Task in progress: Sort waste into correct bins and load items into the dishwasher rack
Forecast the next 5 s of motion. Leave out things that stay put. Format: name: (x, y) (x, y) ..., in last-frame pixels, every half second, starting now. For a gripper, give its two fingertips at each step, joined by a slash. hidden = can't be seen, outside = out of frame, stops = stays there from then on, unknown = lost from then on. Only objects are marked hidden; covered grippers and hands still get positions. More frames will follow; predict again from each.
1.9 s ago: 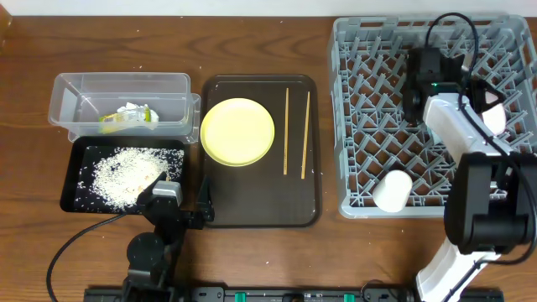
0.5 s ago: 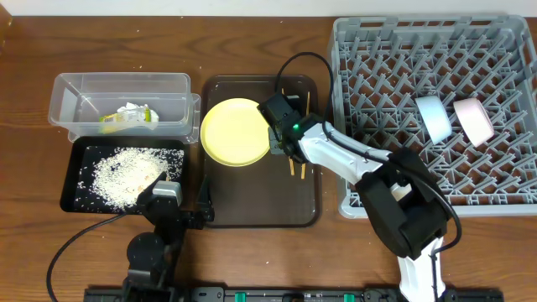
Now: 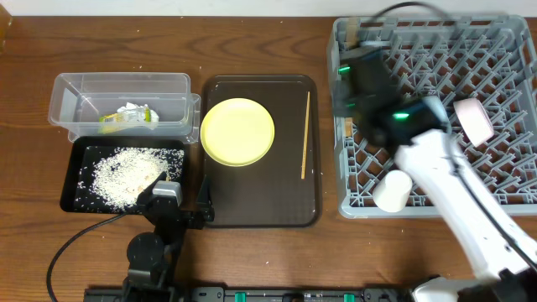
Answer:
wooden chopstick: (350, 78) (355, 89) (338, 102) (325, 111) (344, 118) (357, 122) stops
wooden chopstick: (305, 135) (305, 135) (301, 136) (280, 136) (268, 137) stops
grey dishwasher rack: (438, 116) (438, 116) (427, 117) (419, 118) (432, 117) (441, 117) stops
dark brown serving tray: (260, 151) (260, 151) (253, 150) (248, 150) stops
light blue bowl: (434, 119) hidden (407, 121) (403, 123) (424, 126) (440, 126) stops
robot's right gripper: (361, 87)/(361, 87) (372, 101)/(372, 101) (338, 114)/(350, 113) (281, 145)/(295, 139) (323, 135)/(335, 134) (284, 128)/(294, 126) (267, 149)/(276, 148) (262, 159)/(274, 155) (256, 168)/(270, 164) (276, 168)/(285, 166) (246, 175)/(264, 167)

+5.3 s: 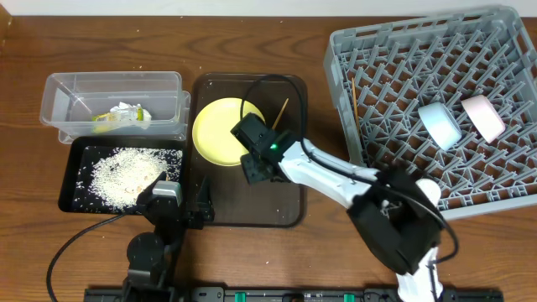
wooden chopstick: (268, 138) (276, 142) (296, 144) (309, 113) (346, 113) (360, 126) stops
yellow plate: (230, 132) (230, 132) (230, 132) (230, 132) (230, 132) (230, 132) (230, 132) (247, 144) (329, 83) (414, 59) (406, 70)
robot's right gripper: (250, 171)/(268, 165) (268, 170)/(280, 167) (297, 148)/(297, 148) (304, 125)/(304, 125) (354, 115)/(354, 115) (327, 119)/(344, 113) (252, 144)/(273, 138) (276, 147)/(276, 147) (383, 64)/(383, 64) (455, 49)/(455, 49) (418, 63)/(450, 53)

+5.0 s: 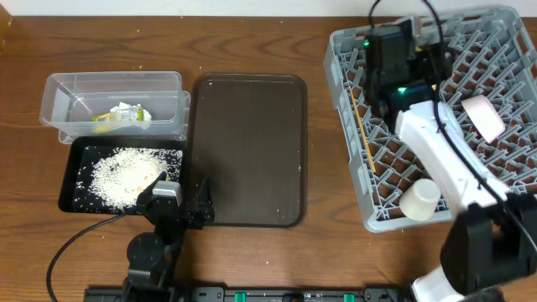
yellow plate: (406, 70) (411, 80) stops
robot's right gripper: (418, 63)/(450, 53) (349, 114)/(398, 100) (329, 152)/(368, 143) (385, 175)/(438, 152) (370, 193)/(414, 174) (359, 188)/(400, 168) stops

